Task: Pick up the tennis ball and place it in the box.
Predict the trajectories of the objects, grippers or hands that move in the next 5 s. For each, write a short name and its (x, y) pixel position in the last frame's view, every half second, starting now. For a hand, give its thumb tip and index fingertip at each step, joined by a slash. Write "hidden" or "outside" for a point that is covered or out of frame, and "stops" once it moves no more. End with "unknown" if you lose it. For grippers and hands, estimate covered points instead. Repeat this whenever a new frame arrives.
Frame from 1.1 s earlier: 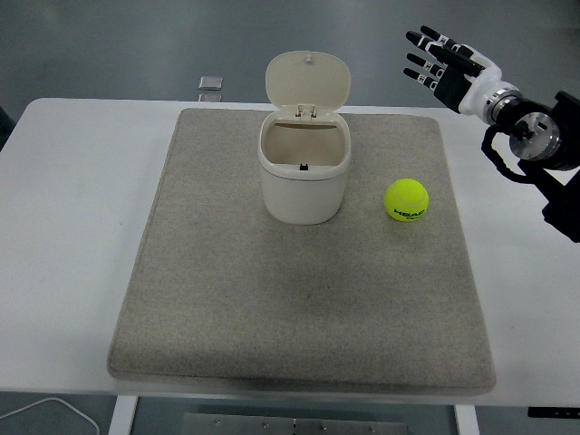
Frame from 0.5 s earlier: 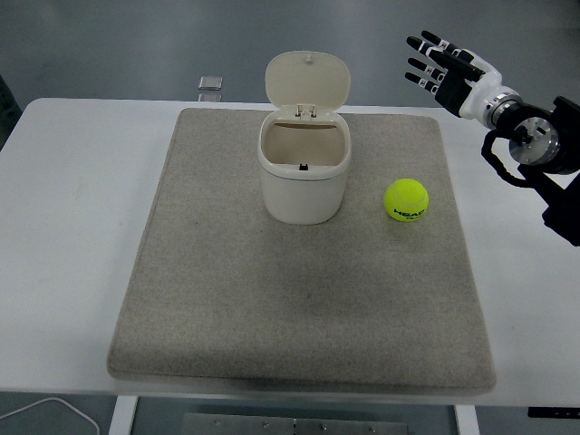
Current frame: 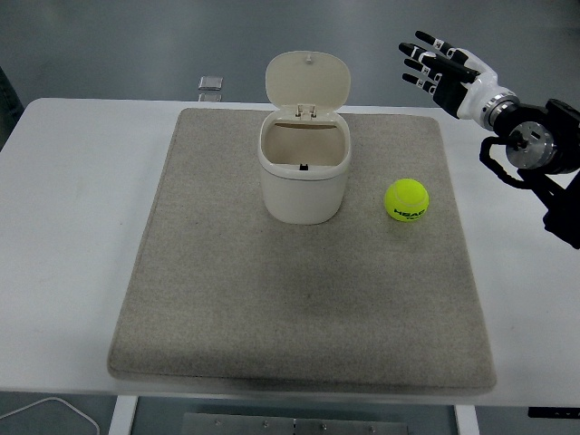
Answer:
yellow tennis ball: (406, 200) (406, 200) (406, 200) (406, 200) (406, 200) (406, 200) (406, 200) (406, 200) (411, 199) (411, 167) (372, 140)
black and white robot hand: (401, 46)/(416, 34) (395, 56)/(413, 36) (398, 77)/(412, 44) (405, 119)/(405, 72) (407, 172)/(388, 117) (410, 210)/(375, 160) (410, 219)/(379, 171) (413, 223)/(382, 184) (415, 220)/(388, 185) (418, 191)/(385, 154) (379, 165)/(345, 124)

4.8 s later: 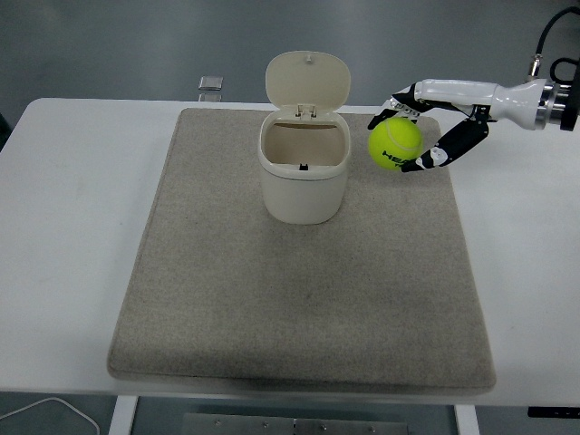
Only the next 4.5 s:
yellow tennis ball: (395, 143) (341, 135) (321, 125) (316, 150) (313, 172) stops
black and white robot hand: (402, 169)/(369, 128) (349, 161)/(314, 119) (327, 150)/(295, 108) (327, 144)/(292, 94) (337, 147)/(295, 93) (360, 136)/(325, 82) (388, 110)/(372, 60) (411, 95)/(405, 56) (432, 98)/(418, 65) (429, 103)/(412, 69)

